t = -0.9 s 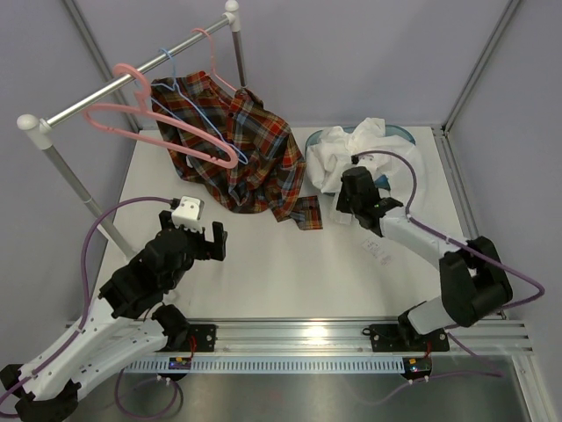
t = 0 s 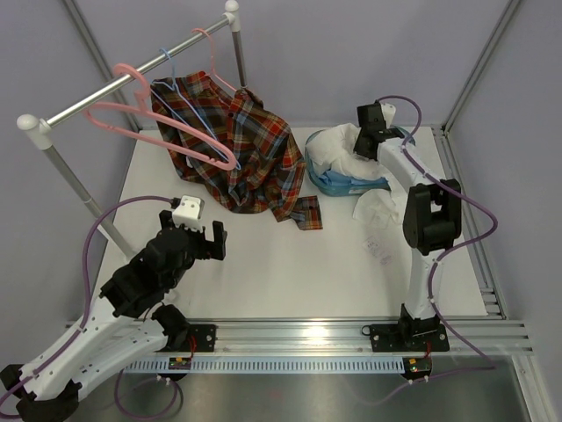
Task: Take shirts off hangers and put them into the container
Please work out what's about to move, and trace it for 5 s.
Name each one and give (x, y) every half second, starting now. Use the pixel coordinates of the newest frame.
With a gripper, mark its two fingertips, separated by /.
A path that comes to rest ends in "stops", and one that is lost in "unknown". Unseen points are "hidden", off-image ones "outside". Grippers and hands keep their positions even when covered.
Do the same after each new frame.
white shirt: (369, 171) (370, 172) (371, 167) (372, 167) (372, 167) (373, 167) (368, 154) (362, 149) (361, 154) stops
robot's right gripper: (366, 152)/(366, 152) (370, 162)/(372, 163) (386, 147)/(405, 157) (416, 205)/(428, 227) (406, 201)/(414, 223) (410, 209)/(410, 209) (431, 134)/(431, 134) (381, 101)/(381, 101) (372, 161)/(372, 161) (377, 146)/(392, 156) (425, 128)/(458, 142)

